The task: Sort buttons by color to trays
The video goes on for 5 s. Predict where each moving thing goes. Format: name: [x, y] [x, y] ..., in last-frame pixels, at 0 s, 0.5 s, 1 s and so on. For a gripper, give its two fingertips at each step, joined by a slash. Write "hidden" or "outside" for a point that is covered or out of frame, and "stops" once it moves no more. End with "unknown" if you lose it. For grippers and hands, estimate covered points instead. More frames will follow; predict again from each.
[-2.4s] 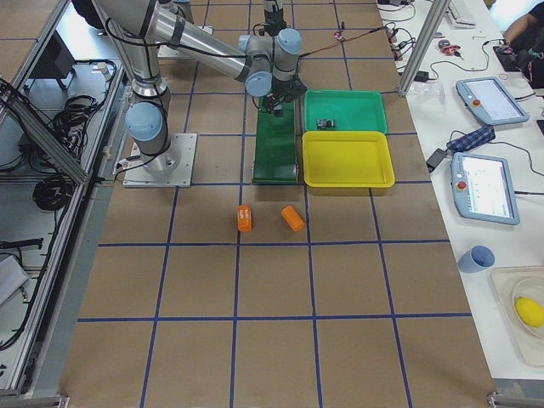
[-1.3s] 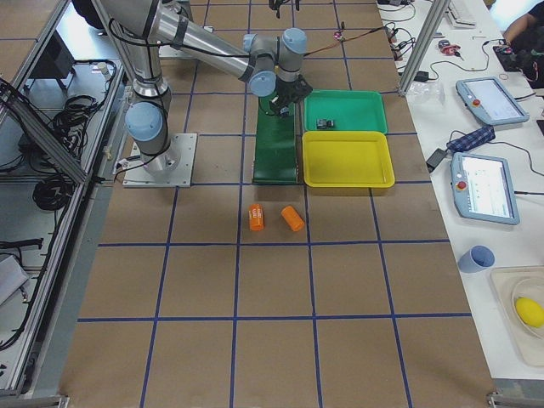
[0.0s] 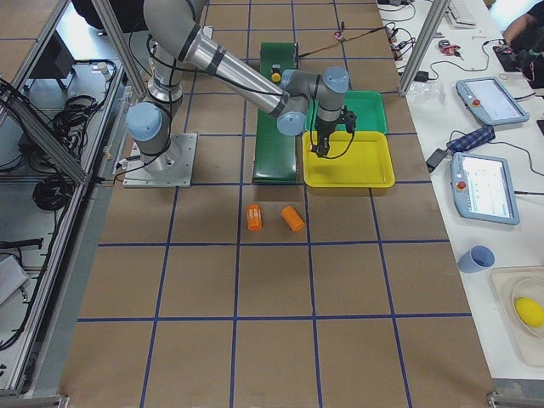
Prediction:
yellow push button: [318, 150] [321, 156] [325, 163] stops
green push button: hidden hidden hidden hidden hidden [276, 111] [279, 111] [285, 109] [290, 108] [303, 107] [315, 106]
yellow push button: [276, 73] [276, 76] [276, 79] [276, 81] hidden hidden hidden hidden [275, 99] [275, 102] [275, 105]
robot's right gripper: [321, 151]/[323, 159] [326, 158]/[329, 166] [326, 150]/[333, 167] [311, 125]/[316, 143] [290, 107]/[294, 124] [278, 103]/[281, 120] [273, 104]/[274, 121] [271, 112]/[272, 123] [285, 110]/[286, 115] [308, 102]/[309, 107] [321, 102]/[322, 108]

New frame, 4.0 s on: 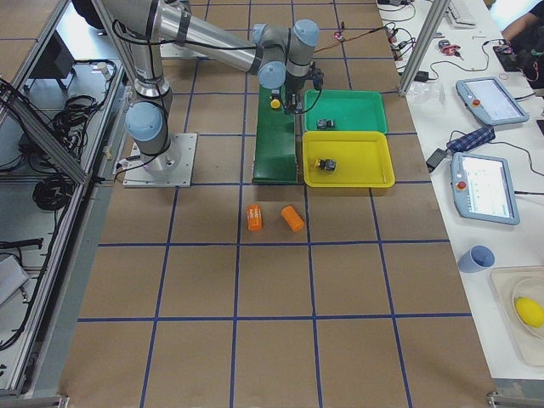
green push button: [291, 108] [303, 107] [316, 106] [326, 106] [326, 110] [326, 113] stops
yellow push button: [275, 99] [275, 102] [275, 105] [275, 108] [275, 112] [275, 116] [275, 119] [275, 123] [275, 127] [275, 131] [275, 134]
robot's right gripper: [287, 109]/[287, 115] [309, 102]/[310, 108] [321, 102]/[322, 108] [322, 105]/[324, 113] [319, 102]/[320, 118] [302, 101]/[296, 116] [289, 105]/[273, 115] [283, 116]/[265, 123] [280, 123]/[262, 130] [280, 129]/[263, 135] [281, 135]/[268, 141]

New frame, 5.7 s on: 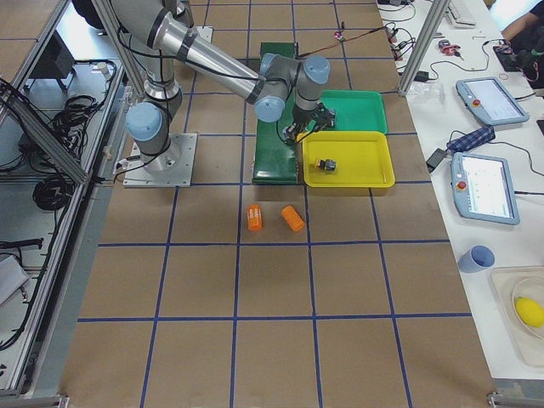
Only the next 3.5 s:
yellow push button: [293, 134] [322, 140] [344, 146] stops
robot's right gripper: [298, 137]/[293, 142] [334, 142]/[329, 147] [351, 145]/[348, 151] [351, 133]/[345, 148] [330, 105]/[327, 122] [295, 66]/[295, 83] [269, 55]/[271, 71] [266, 57]/[268, 74]

